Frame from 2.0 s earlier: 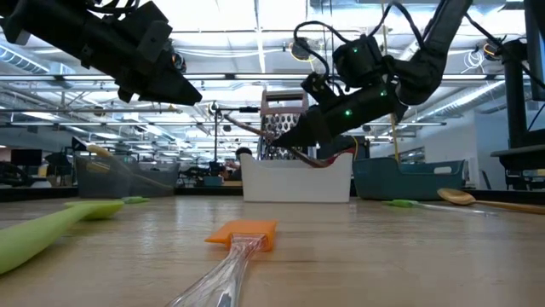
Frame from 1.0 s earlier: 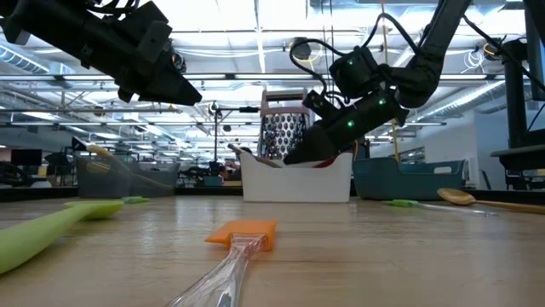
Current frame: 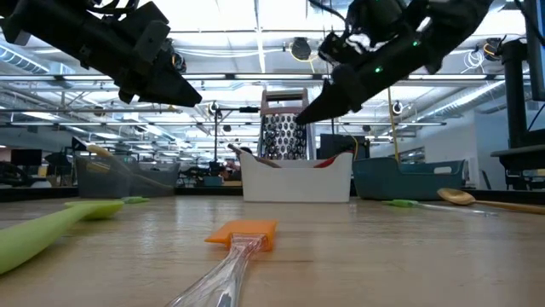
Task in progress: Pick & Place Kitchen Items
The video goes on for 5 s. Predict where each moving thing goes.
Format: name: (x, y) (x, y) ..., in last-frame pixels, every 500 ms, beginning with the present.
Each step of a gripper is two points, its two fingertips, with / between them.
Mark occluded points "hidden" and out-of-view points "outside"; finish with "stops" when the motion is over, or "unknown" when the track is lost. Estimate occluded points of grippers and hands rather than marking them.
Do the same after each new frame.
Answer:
wooden spoon: (496, 203) (496, 203) (496, 203) (496, 203) (496, 203) (496, 203) (493, 203) (487, 203) (478, 195) (463, 174) (448, 153)
robot's right gripper: (300, 120)/(303, 121) (334, 129)/(336, 131) (389, 153)/(390, 154) (436, 169)/(439, 167) (477, 174)/(484, 168) (475, 174)/(489, 169) (481, 201)/(497, 197) (496, 213)/(497, 213) (484, 208)/(484, 207) (452, 180)/(452, 180) (421, 152)/(421, 152)

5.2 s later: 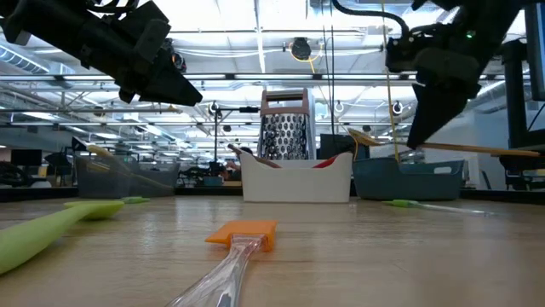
wooden spoon: (442, 145) (394, 132) (362, 126) (326, 111) (321, 130) (316, 150) (312, 170) stops
robot's left gripper: (198, 102)/(203, 98) (198, 102)/(203, 98) (199, 102)/(203, 98) (200, 100)/(204, 96) (200, 99)/(204, 95) (200, 99)/(204, 96) (200, 99)/(204, 96) (200, 99)/(204, 96) (200, 99)/(204, 96) (200, 100)/(205, 95) (195, 94)/(200, 86)
robot's right gripper: (409, 142)/(409, 142) (369, 129)/(369, 129) (343, 122)/(343, 122) (315, 109)/(315, 109) (311, 146)/(311, 146) (309, 160)/(309, 159) (306, 169)/(306, 169) (303, 175)/(303, 173) (301, 174)/(302, 168) (298, 153)/(300, 146) (291, 137)/(294, 132)

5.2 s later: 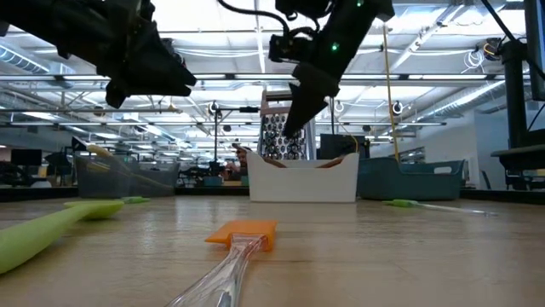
lime green spoon: (48, 229) (48, 229) (48, 229) (48, 229) (48, 229) (48, 229) (48, 229) (56, 229) (59, 223) (69, 209) (118, 160)
robot's left gripper: (192, 91)/(196, 81) (187, 83)/(191, 71) (214, 47)/(219, 33) (192, 37)/(197, 17) (166, 91)/(173, 73) (122, 119)/(133, 102) (55, 190)/(78, 176) (80, 215)/(105, 203) (90, 219)/(109, 214) (105, 217)/(108, 216) (157, 169)/(158, 169)
robot's right gripper: (289, 133)/(292, 130) (306, 137)/(305, 131) (334, 112)/(331, 110) (363, 84)/(358, 95) (385, 101)/(375, 114) stops

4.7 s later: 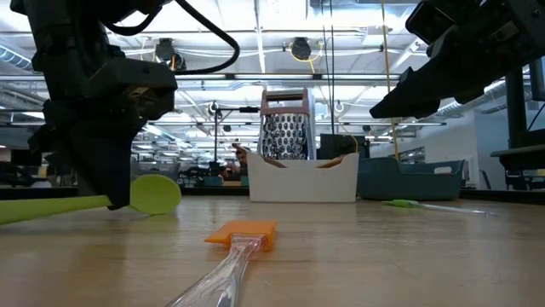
lime green spoon: (75, 203) (146, 131) (237, 67) (257, 79) (261, 114) (278, 92) (288, 82) (297, 72) (300, 86) (308, 107) (318, 125)
robot's left gripper: (111, 216)/(112, 216) (202, 132)/(203, 131) (270, 65)/(271, 64) (282, 83)/(282, 82) (283, 123)/(284, 122) (303, 101)/(303, 100) (314, 84)/(314, 81) (315, 83)/(316, 80) (315, 101)/(317, 95) (312, 112)/(316, 98) (315, 124)/(318, 115)
robot's right gripper: (382, 100)/(371, 111) (383, 103)/(372, 113) (386, 109)/(374, 117) (374, 112)/(368, 115) (348, 108)/(348, 109) (326, 99)/(324, 91) (317, 103)/(316, 93) (315, 102)/(315, 101) (322, 116)/(322, 115) (331, 137)/(331, 136) (344, 147)/(344, 146)

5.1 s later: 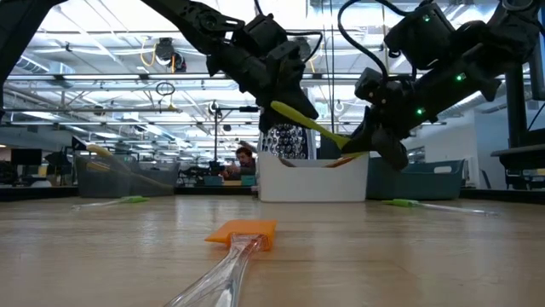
lime green spoon: (320, 129) (318, 130) (315, 132) (310, 137) (301, 148) (294, 158) (297, 161) (300, 165) stops
robot's left gripper: (313, 127)/(316, 118) (310, 133)/(313, 126) (295, 148)/(299, 144) (298, 146)/(302, 142) (298, 145)/(300, 144) (280, 157)/(281, 157) (286, 152)/(288, 152) (282, 153)/(284, 154) (282, 138)/(289, 138) (265, 89)/(274, 82) (248, 70)/(256, 63)
robot's right gripper: (345, 147)/(345, 146) (345, 146)/(346, 145) (340, 142)/(340, 141) (343, 149)/(344, 148) (343, 150)/(344, 148) (338, 156)/(340, 149) (338, 156)/(340, 149) (337, 157)/(339, 152) (341, 150)/(345, 147) (360, 151)/(367, 150) (389, 177)/(401, 175)

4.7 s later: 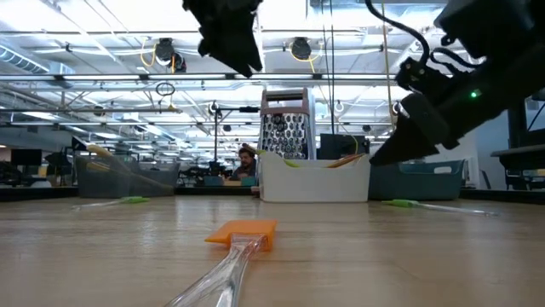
green spatula with clear handle: (439, 207) (439, 207) (436, 202) (440, 202) (439, 184) (437, 162) (429, 142) (420, 122) (418, 137) (415, 157) (413, 169)
robot's left gripper: (253, 77)/(262, 71) (248, 65)/(256, 57) (247, 57)/(254, 48) (247, 57)/(254, 47) (245, 52)/(253, 41) (228, 41)/(235, 29) (224, 34)/(230, 20) (222, 37)/(227, 24) stops
robot's right gripper: (373, 161)/(381, 160) (389, 181)/(402, 180) (392, 198)/(406, 197) (397, 205)/(407, 204) (397, 203)/(398, 202) (378, 162)/(379, 162) (373, 122)/(373, 122) (377, 119)/(377, 118) (381, 139)/(381, 138) (375, 158)/(375, 157) (376, 181)/(375, 179)

